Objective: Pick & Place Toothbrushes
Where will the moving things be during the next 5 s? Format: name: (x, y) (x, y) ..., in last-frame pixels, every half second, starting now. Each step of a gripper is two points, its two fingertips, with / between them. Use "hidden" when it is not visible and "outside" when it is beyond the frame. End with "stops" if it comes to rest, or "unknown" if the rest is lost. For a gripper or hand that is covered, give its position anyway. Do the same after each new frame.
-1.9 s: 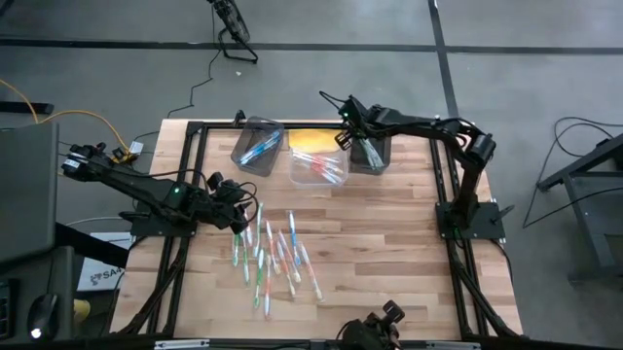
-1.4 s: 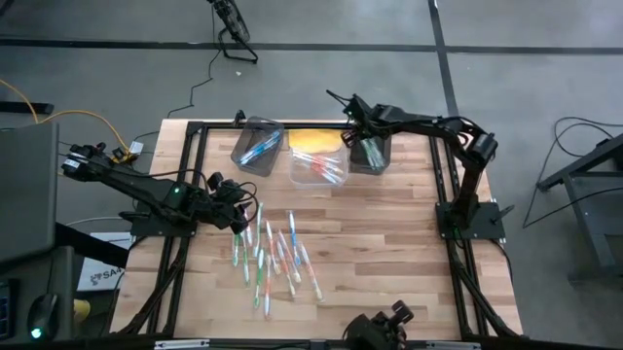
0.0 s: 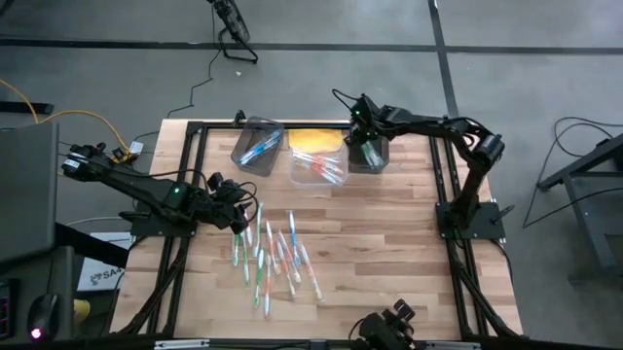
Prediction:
green toothbrush: (237, 239) (237, 239) (237, 239) (237, 239) (237, 239) (234, 238) (231, 233) (241, 225) (260, 220) (280, 215) (296, 211)
robot's left gripper: (247, 193)/(252, 202) (245, 193)/(250, 201) (228, 215)/(236, 220) (226, 217)/(234, 221) (231, 216)/(239, 220) (233, 217)/(241, 221) (236, 220)/(237, 220) (258, 209)/(258, 210) (288, 204)/(288, 205) (297, 211)/(297, 211) (301, 213)/(301, 213)
robot's right gripper: (358, 135)/(364, 131) (366, 143)/(378, 135) (366, 167)/(378, 158) (361, 181)/(373, 171) (360, 182)/(372, 172) (360, 182)/(372, 172) (359, 186)/(371, 176) (348, 208)/(358, 198) (330, 221)/(338, 209) (306, 226)/(311, 211) (289, 227)/(292, 214)

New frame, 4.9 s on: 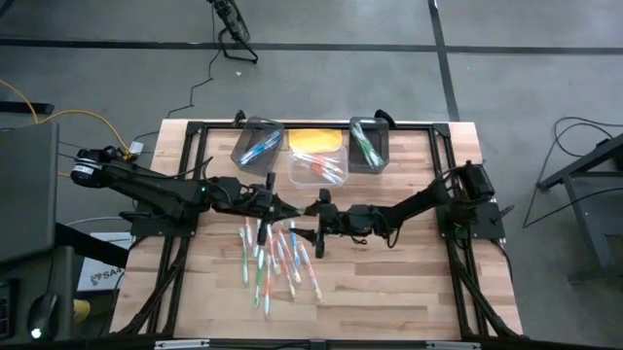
green toothbrush: (296, 211) (296, 212) (313, 203) (349, 177) (362, 152) (368, 146) stops
robot's left gripper: (301, 213)/(301, 213) (301, 213)/(301, 213) (299, 203)/(298, 217) (281, 195)/(281, 210) (280, 197)/(280, 211) (279, 198)/(279, 212) (279, 198)/(278, 212) (279, 198)/(278, 212) (279, 198)/(278, 212) (273, 196)/(274, 209) (248, 211)/(250, 223)
robot's right gripper: (290, 229)/(292, 213) (290, 217)/(290, 216) (292, 215)/(293, 214) (334, 171)/(334, 171) (354, 145)/(354, 145) (367, 142)/(367, 142) (367, 145)/(368, 145) (369, 145)/(370, 145) (372, 148)/(375, 146) (371, 139)/(380, 134) (365, 154)/(373, 146)

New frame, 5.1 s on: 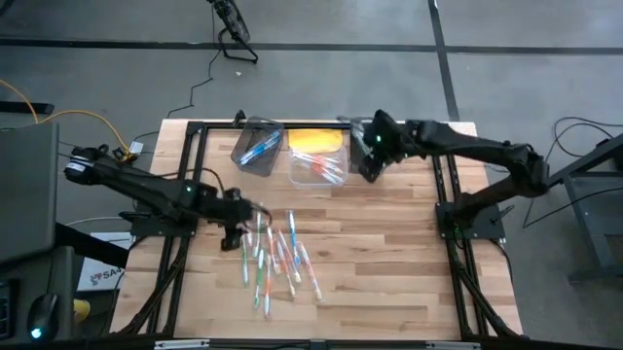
green toothbrush: (244, 257) (244, 257) (247, 254) (252, 247) (255, 243) (259, 243) (263, 243) (266, 243) (267, 243) (267, 242) (277, 236)
orange toothbrush: (247, 221) (247, 221) (248, 223) (252, 226) (260, 226) (267, 224) (274, 222) stops
robot's left gripper: (249, 221)/(249, 233) (246, 244)/(239, 254) (246, 253)/(240, 259) (239, 260)/(238, 261) (260, 248)/(260, 249) (279, 229)/(279, 230) (278, 236)/(277, 236) (277, 240)/(276, 242) (279, 237)/(273, 254) (275, 244)/(274, 247) (275, 237)/(275, 237)
robot's right gripper: (363, 163)/(370, 154) (357, 180)/(364, 170) (357, 181)/(363, 170) (357, 181)/(363, 171) (351, 191)/(356, 180) (326, 227)/(328, 213) (324, 230)/(326, 217) (326, 243)/(327, 229) stops

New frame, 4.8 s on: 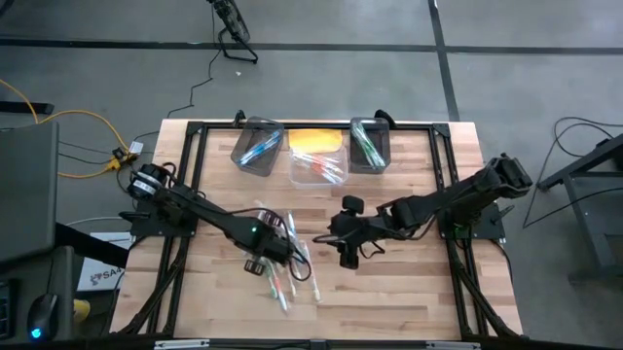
green toothbrush: (268, 240) (290, 230) (295, 230) (298, 231) (299, 232) (329, 200) (359, 167) (369, 148) (366, 144) stops
robot's left gripper: (271, 244)/(271, 244) (286, 229)/(286, 229) (294, 229)/(294, 229) (298, 231)/(298, 231) (298, 231)/(298, 231) (290, 221)/(288, 228) (277, 214)/(277, 222) (274, 215)/(274, 223) stops
robot's right gripper: (327, 243)/(329, 230) (327, 245)/(330, 231) (320, 241)/(324, 228) (316, 243)/(318, 233) (318, 239)/(318, 238) (325, 224)/(325, 223) (369, 173)/(369, 173) (384, 153)/(385, 153) (378, 143)/(379, 143) (371, 149)/(375, 148) (368, 149)/(377, 145)

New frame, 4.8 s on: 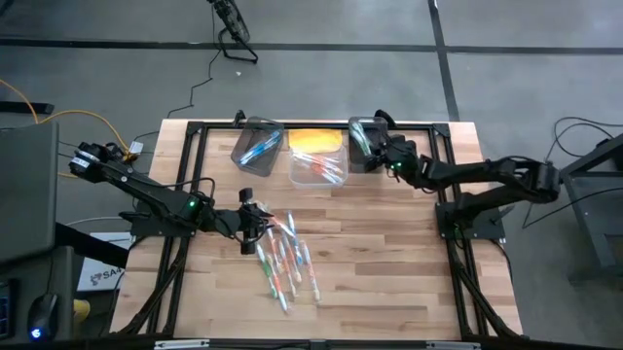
green toothbrush: (255, 230) (255, 230) (255, 230) (254, 230) (244, 235) (233, 242) (268, 227) (282, 222) (287, 221) (291, 220) (295, 219)
robot's left gripper: (274, 217)/(274, 225) (255, 213)/(258, 219) (249, 216)/(257, 224) (251, 220)/(258, 228) (247, 232)/(247, 232) (229, 243)/(229, 244) (281, 228)/(281, 228) (291, 225)/(291, 226) stops
robot's right gripper: (369, 146)/(378, 144) (367, 165)/(374, 160) (364, 175)/(371, 170) (364, 177)/(370, 172) (364, 177)/(370, 172) (364, 179)/(370, 174) (357, 194)/(360, 187) (335, 224)/(336, 214) (308, 231)/(309, 220) (305, 231)/(306, 221) (305, 227)/(305, 224)

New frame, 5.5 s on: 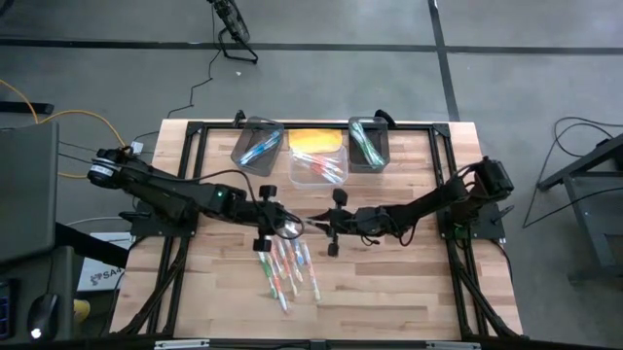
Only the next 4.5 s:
green toothbrush: (298, 218) (358, 168) (371, 149) (368, 147) stops
robot's left gripper: (285, 218)/(285, 225) (274, 206)/(274, 216) (276, 208)/(276, 217) (275, 209)/(276, 219) (275, 209)/(276, 219) (269, 214)/(268, 224) (273, 217)/(271, 226) (275, 215)/(272, 225) (272, 218)/(272, 218) (281, 211)/(281, 211)
robot's right gripper: (306, 221)/(306, 221) (355, 169)/(356, 169) (380, 150)/(381, 150) (373, 142)/(374, 142) (371, 149)/(379, 147) (370, 162)/(380, 157) (365, 175)/(374, 167) (365, 176)/(373, 168) (364, 181)/(372, 173) (344, 214)/(348, 201)

